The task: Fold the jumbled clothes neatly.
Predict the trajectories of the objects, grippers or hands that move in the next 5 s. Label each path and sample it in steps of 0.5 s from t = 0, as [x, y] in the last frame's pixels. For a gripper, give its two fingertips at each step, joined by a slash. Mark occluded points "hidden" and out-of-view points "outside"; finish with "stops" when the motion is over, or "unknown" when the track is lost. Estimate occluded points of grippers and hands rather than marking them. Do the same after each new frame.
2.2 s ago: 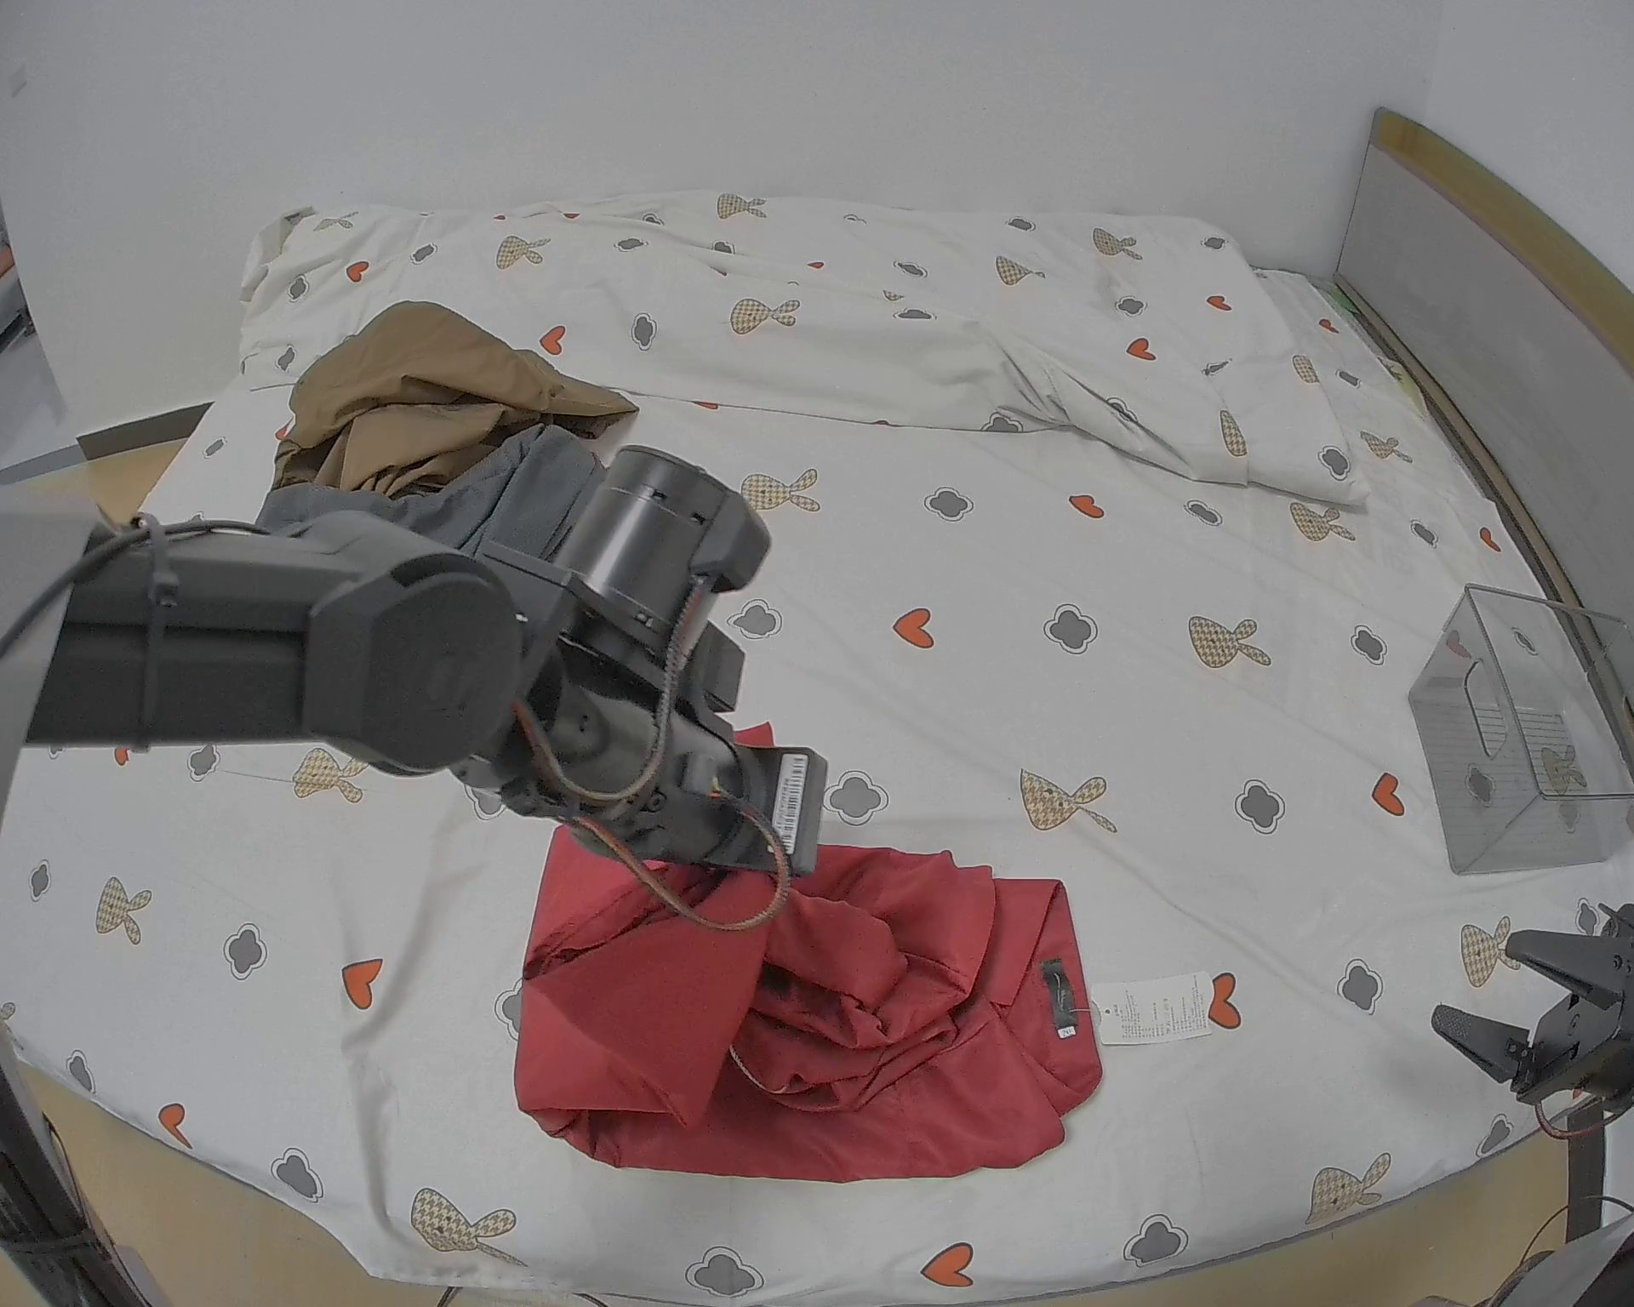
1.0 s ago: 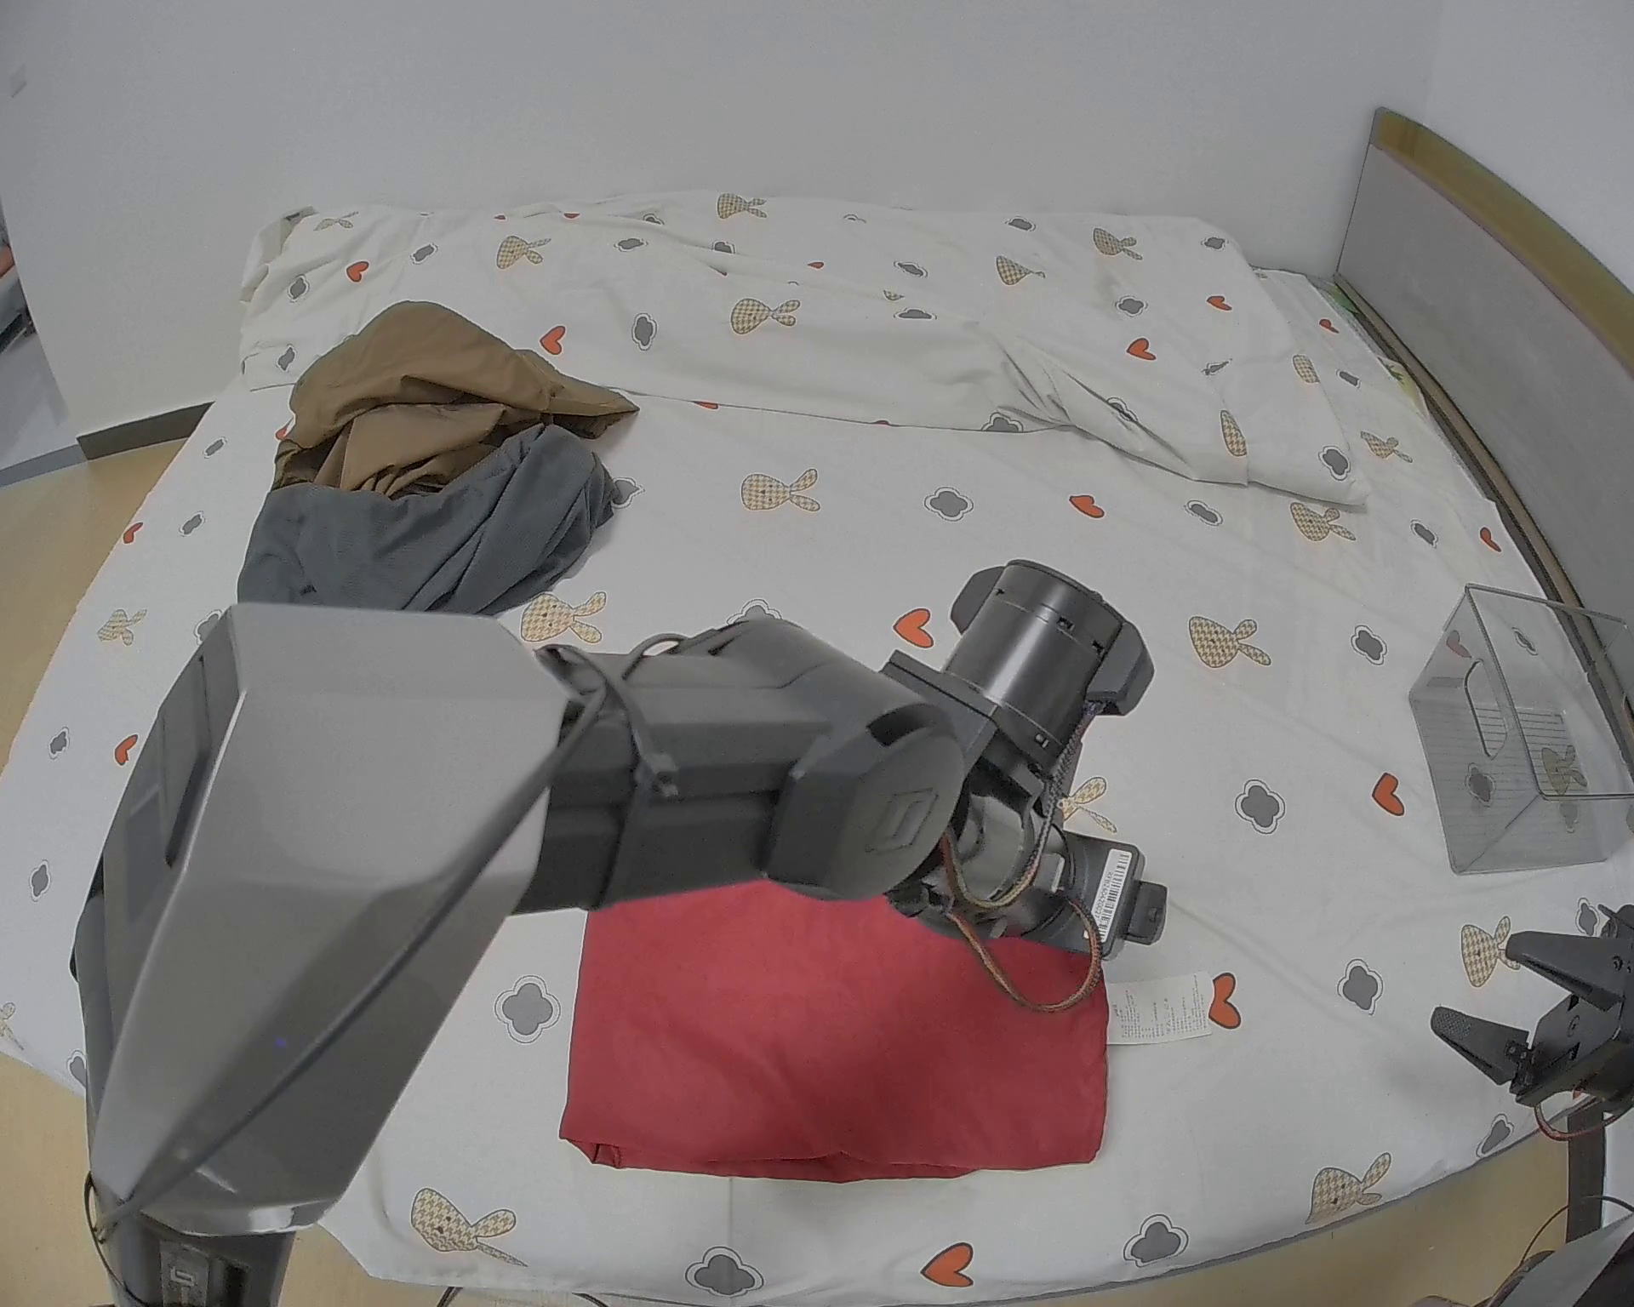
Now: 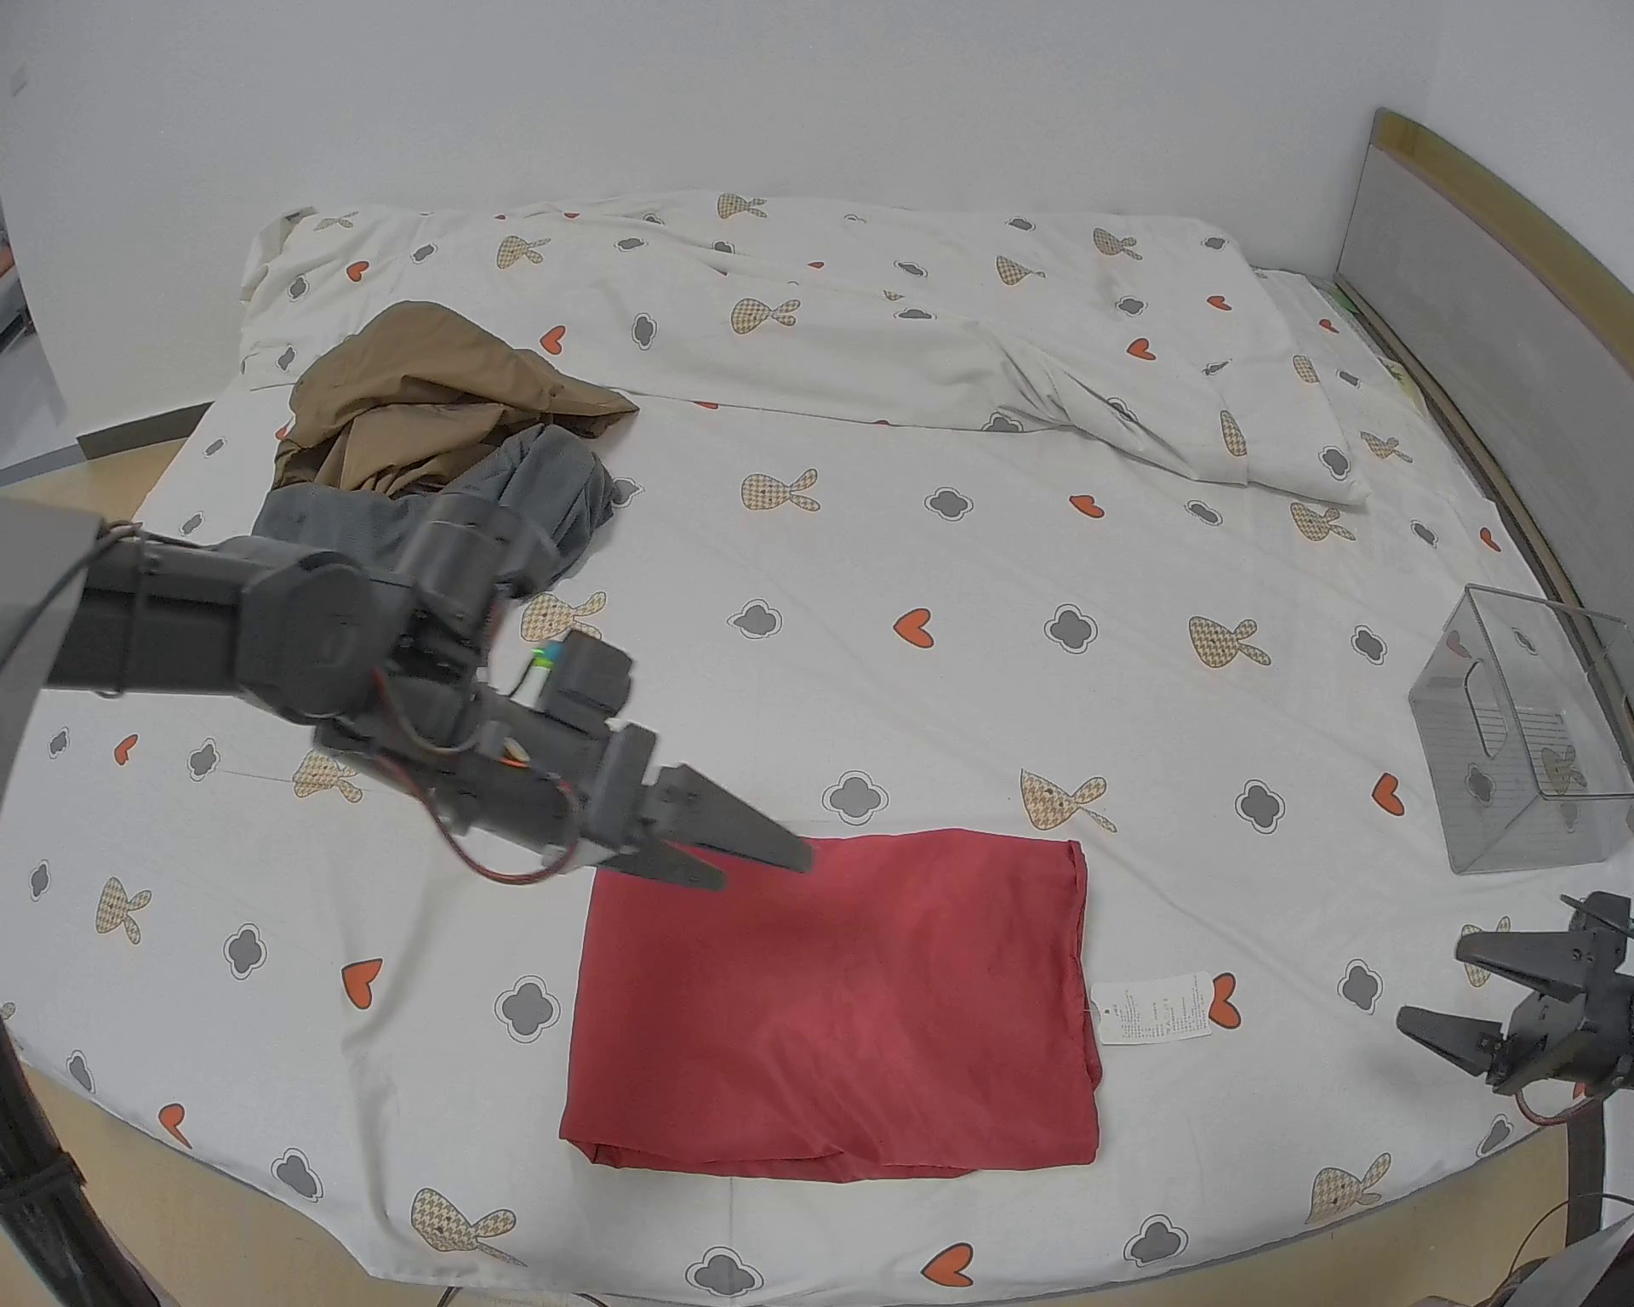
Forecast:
robot's left gripper: [729, 870]/[809, 849] [543, 867]/[561, 853] [540, 926]/[556, 913] [564, 960]/[583, 944] [577, 957]/[598, 943] [582, 953]/[605, 938] [596, 951]/[619, 938] [597, 955]/[620, 941] [671, 973]/[698, 964] [719, 987]/[748, 984] [735, 986]/[764, 983]
robot's right gripper: [1460, 952]/[1400, 1021] [1177, 932]/[1209, 971] [1032, 917]/[1093, 934] [1006, 933]/[1060, 950] [1012, 925]/[1046, 946] [982, 932]/[1018, 945] [967, 957]/[997, 968] [952, 970]/[982, 980] [938, 976]/[969, 986] [882, 966]/[915, 977] [867, 967]/[901, 976]

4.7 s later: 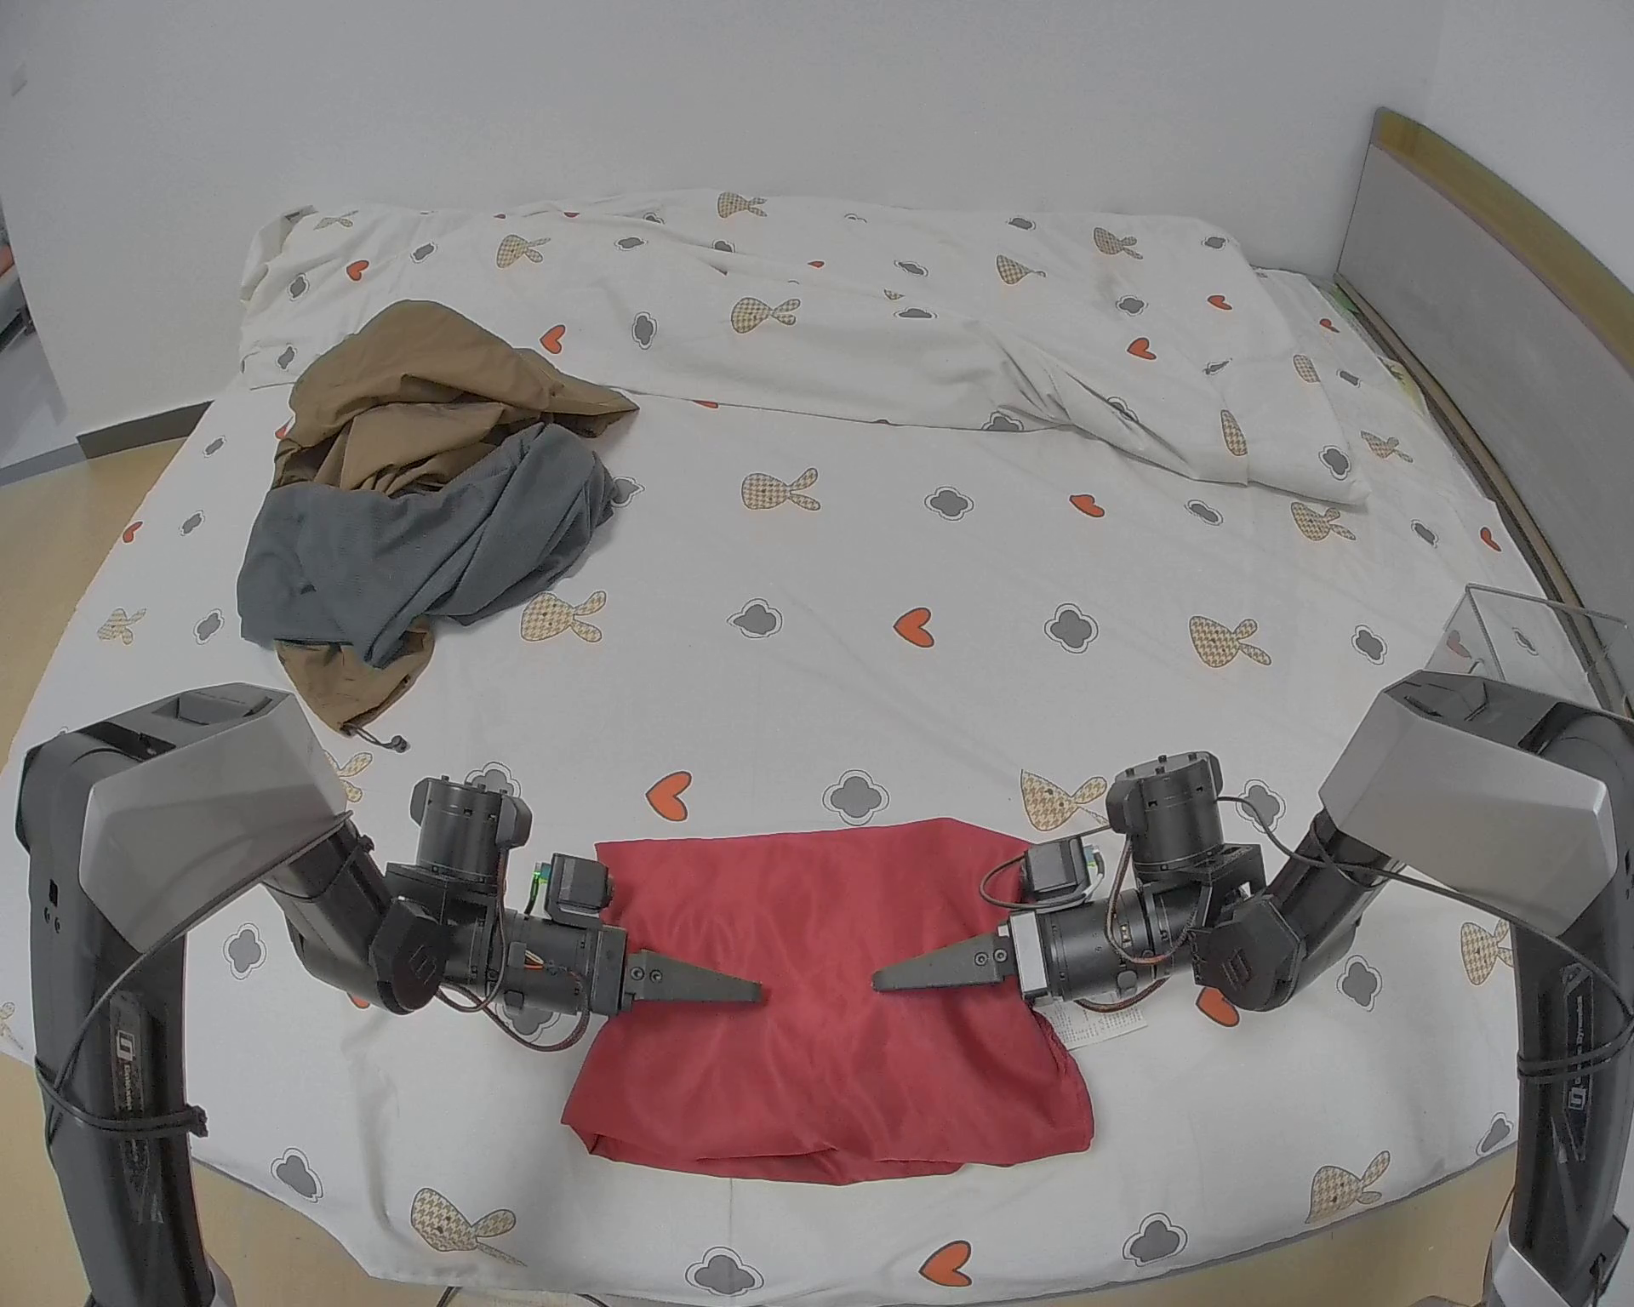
red garment: [830, 1003] [832, 1001] [836, 1002] [831, 989] [825, 951] [827, 891] [835, 865] stops
clear storage box: [1560, 730] [1560, 730] [1560, 730] [1560, 730] [1560, 730] [1560, 730] [1560, 730] [1560, 730] [1551, 734] [1499, 745] [1437, 756]
robot's left gripper: [728, 987]/[757, 984] [747, 982]/[776, 981] [767, 982]/[771, 982] [762, 969]/[766, 968] [740, 906]/[744, 902] [714, 827]/[717, 818] [699, 806]/[701, 796] [690, 801]/[693, 791] [690, 800]/[693, 790] [692, 802]/[695, 792] [710, 814]/[713, 804]
robot's right gripper: [875, 969]/[909, 979] [868, 970]/[896, 977] [880, 974]/[885, 976] [879, 979]/[885, 980] [878, 909]/[883, 912] [882, 850]/[887, 856] [895, 812]/[900, 819] stops

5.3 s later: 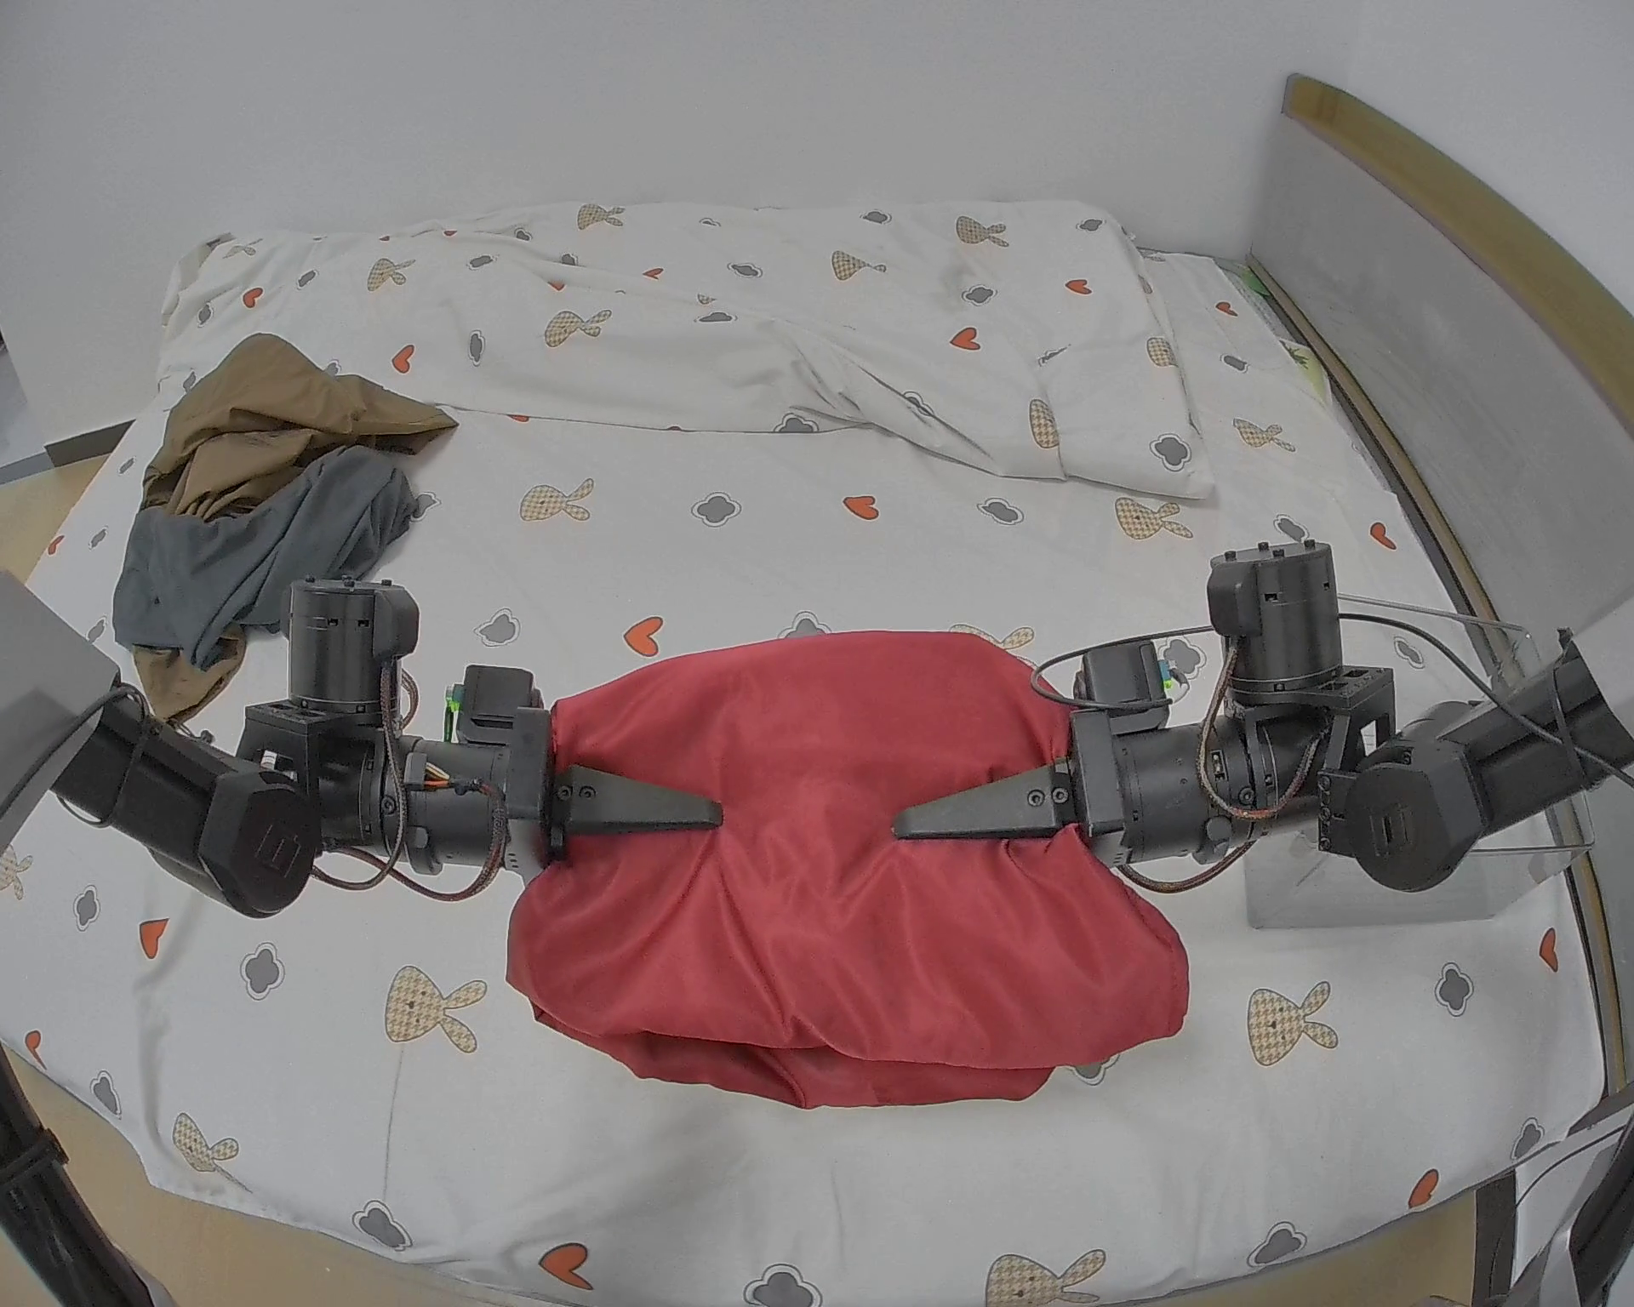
red garment: [840, 868] [848, 870] [858, 870] [863, 870] [868, 872] [884, 872] [941, 849] [1024, 822] [1109, 801] [1145, 794] [1155, 794]
clear storage box: [1399, 763] [1328, 776] [1271, 791] [1266, 796] [1195, 807] [1133, 819] [1111, 826] stops
robot's left gripper: [713, 816]/[716, 806] [723, 820]/[726, 810] [730, 820]/[732, 810] [737, 825]/[740, 816] [738, 827]/[741, 818] [752, 826]/[755, 817] [834, 801]/[841, 791] [939, 764]/[948, 754] [1043, 748]/[1053, 739] [1096, 745]/[1106, 737] [1096, 737]/[1105, 732]
robot's right gripper: [901, 813]/[906, 821] [906, 811]/[911, 818] [919, 807]/[924, 815] [921, 802]/[926, 810] [925, 802]/[930, 810] [935, 805]/[940, 812] [992, 765]/[997, 774] [1101, 711]/[1104, 722] [1198, 708]/[1200, 718] [1255, 707]/[1258, 715] [1246, 716]/[1249, 723]

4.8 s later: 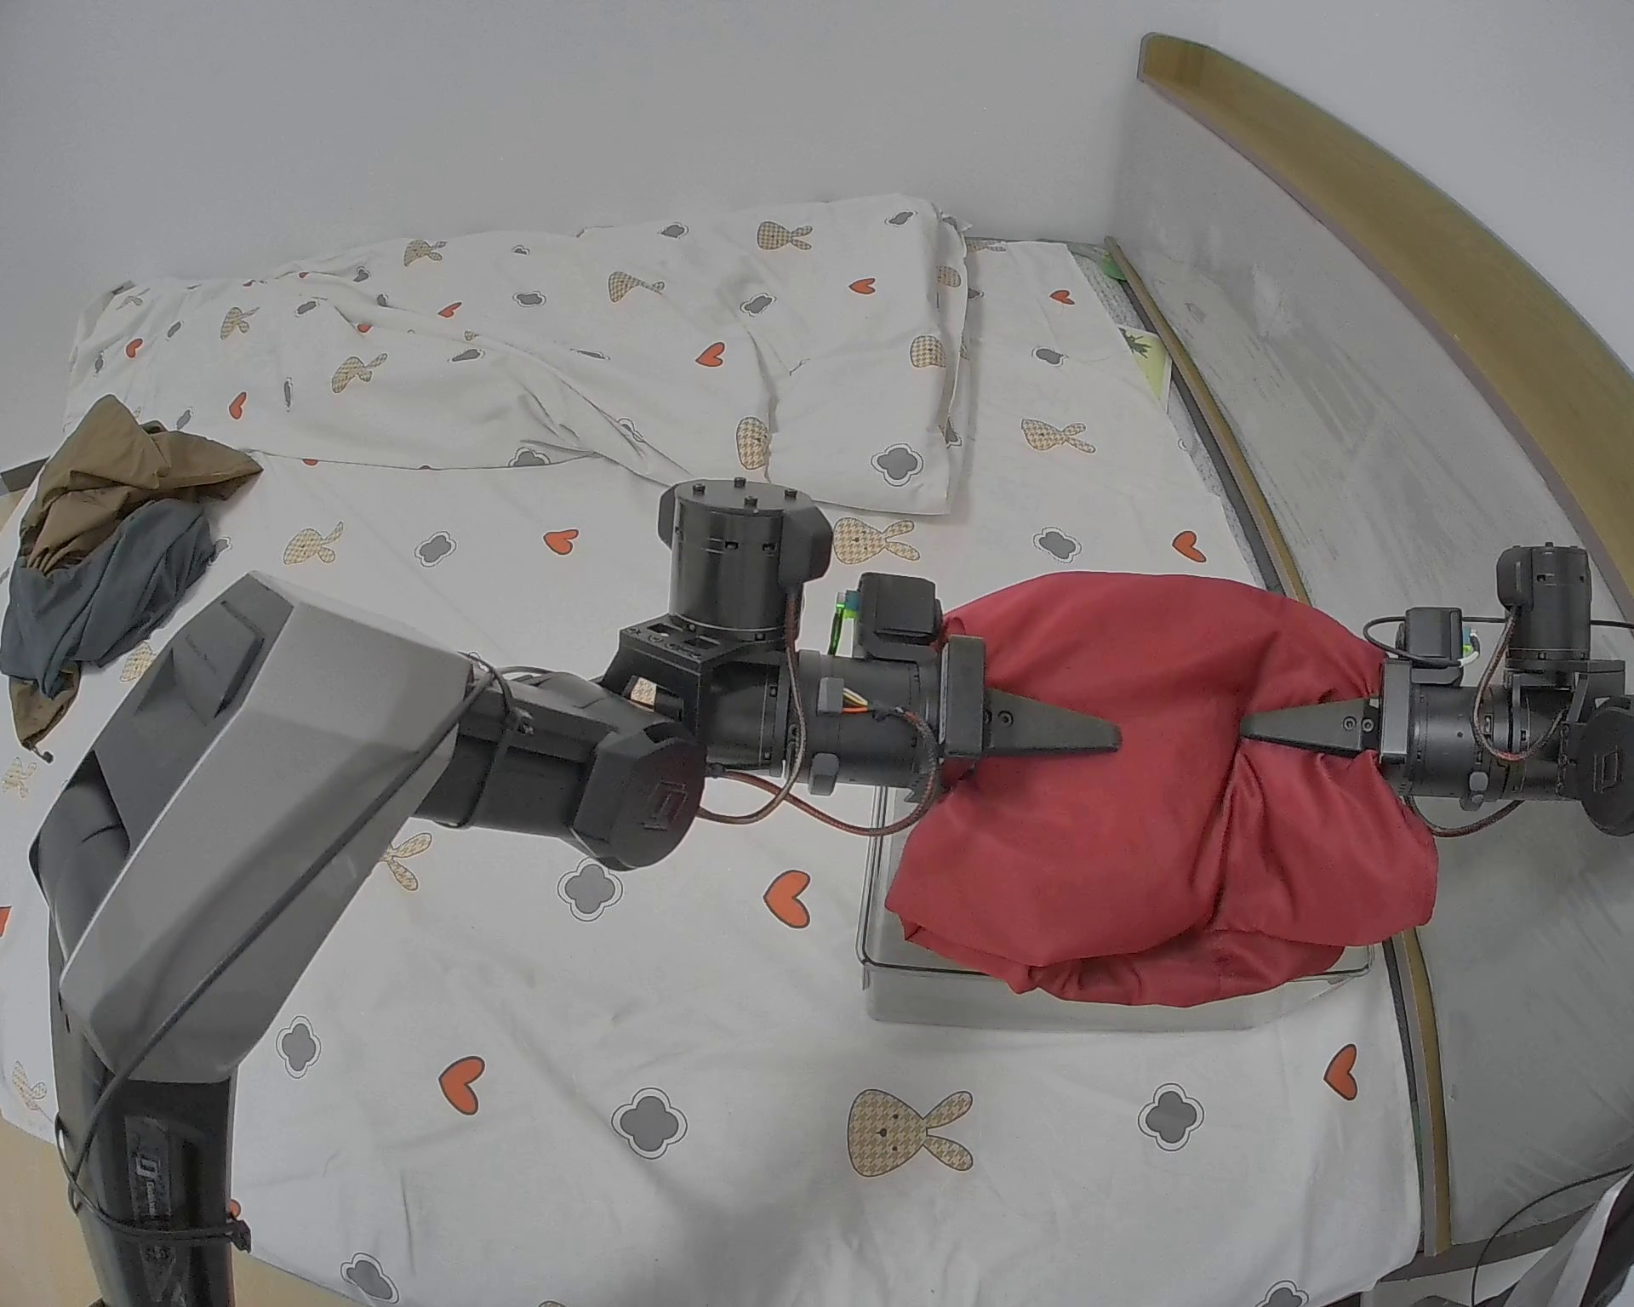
red garment: [1159, 791] [1149, 797] [1139, 803] [1128, 809] [1116, 818] [1107, 820] [1090, 813] [1090, 819] [1086, 828] stops
robot's left gripper: [1101, 734]/[1110, 727] [1079, 747]/[1088, 742] [1058, 755]/[1069, 749] [1027, 780]/[1094, 740] [1023, 763]/[1093, 718] [989, 769]/[1081, 749] [1004, 703]/[1117, 694] [956, 699]/[1082, 722] [891, 640]/[1031, 686] [909, 587]/[1061, 616] [992, 692]/[1132, 712]
robot's right gripper: [1250, 717]/[1254, 724] [1235, 723]/[1239, 730] [1214, 750]/[1218, 757] [1211, 758]/[1215, 765] [1185, 754]/[1214, 802] [1186, 756]/[1214, 804] [1186, 766]/[1217, 809] [1186, 767]/[1217, 810] [1186, 767]/[1217, 810] [1188, 766]/[1221, 808] [1238, 738]/[1282, 780]

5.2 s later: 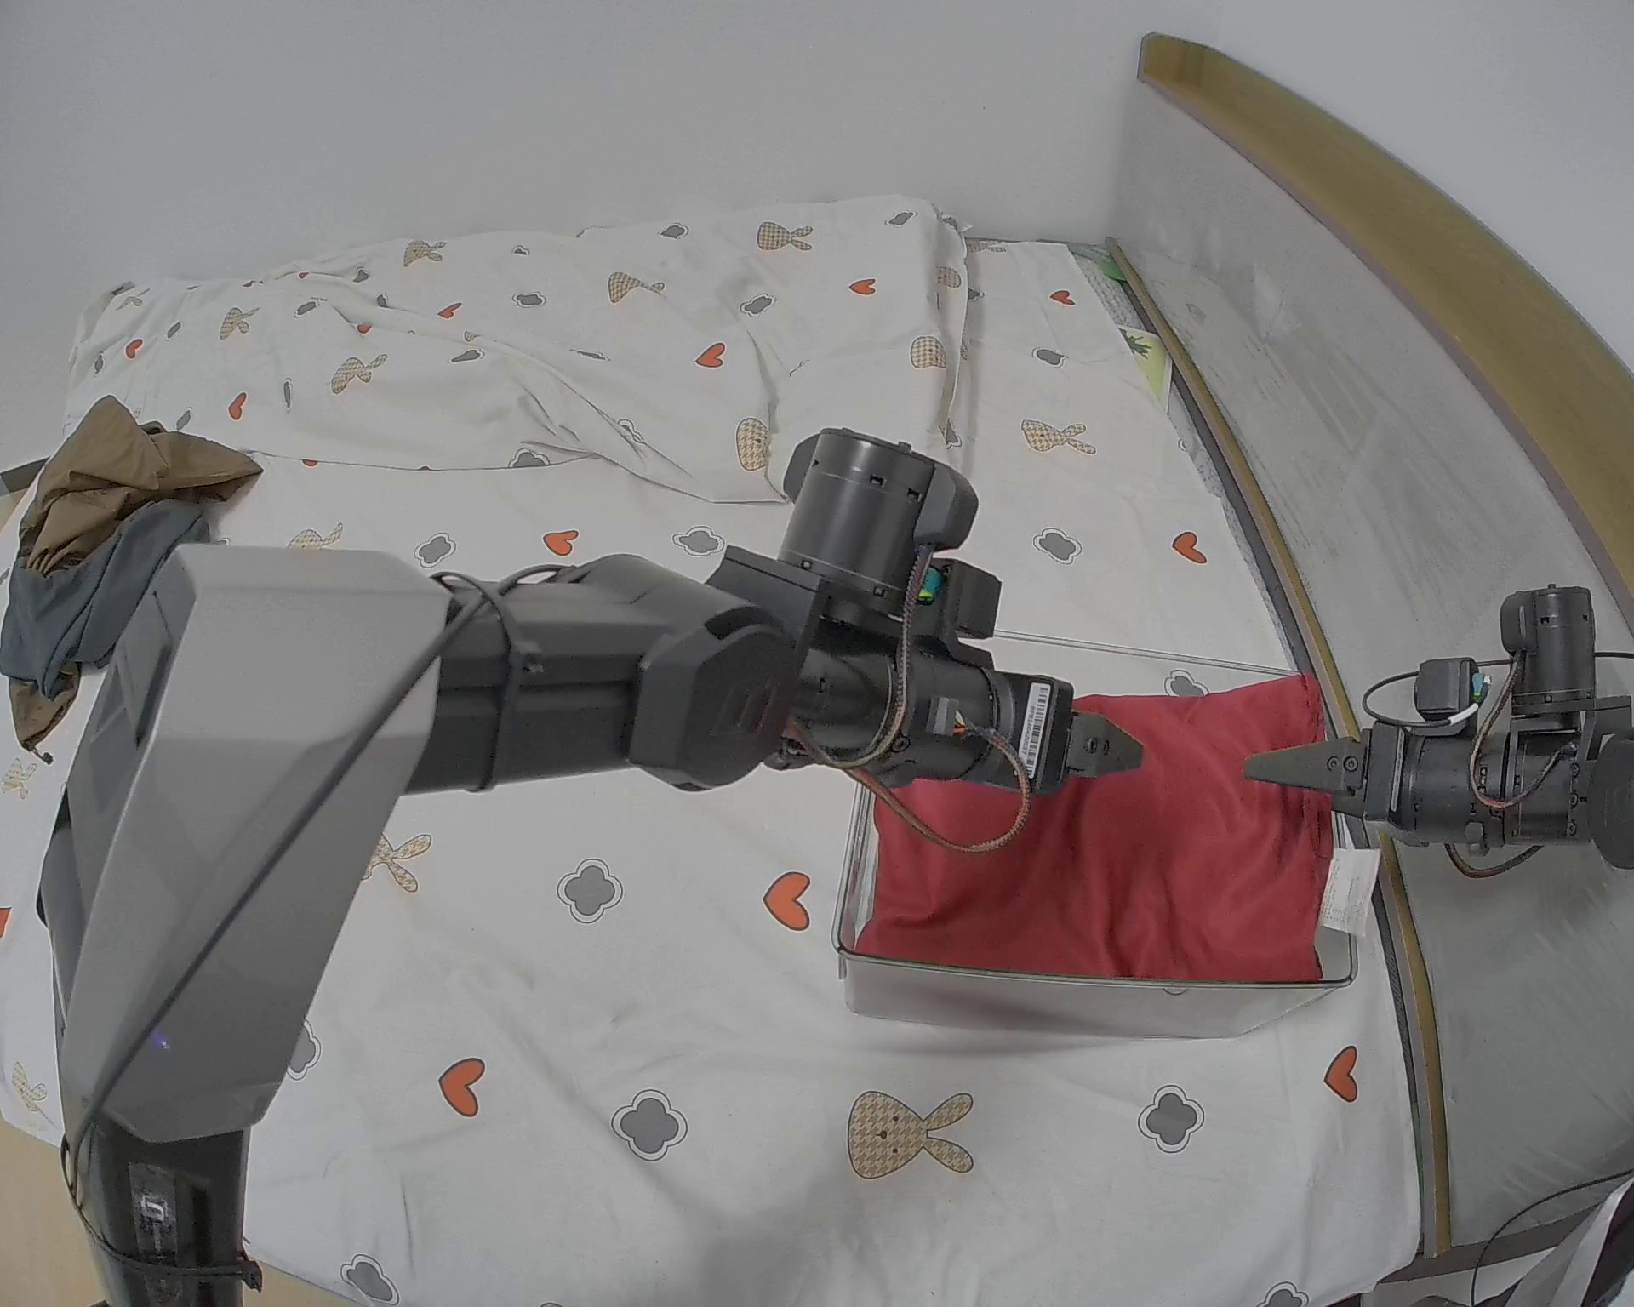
robot's left gripper: [997, 723]/[1133, 745] [990, 761]/[1116, 783] [963, 766]/[1085, 783] [1010, 672]/[1162, 681] [587, 760]/[770, 820] [162, 1073]/[280, 1156] [129, 1136]/[226, 1209] [127, 1157]/[226, 1234] [84, 1078]/[188, 1149] [90, 1102]/[208, 1174] [85, 1099]/[202, 1171]
robot's right gripper: [1254, 759]/[1314, 791] [1324, 721]/[1387, 747] [1373, 714]/[1421, 736] [1418, 772]/[1446, 768] [1446, 1019]/[1494, 933] [1450, 1171]/[1532, 1056] [1441, 1252]/[1526, 1100] [1550, 1082]/outside stops

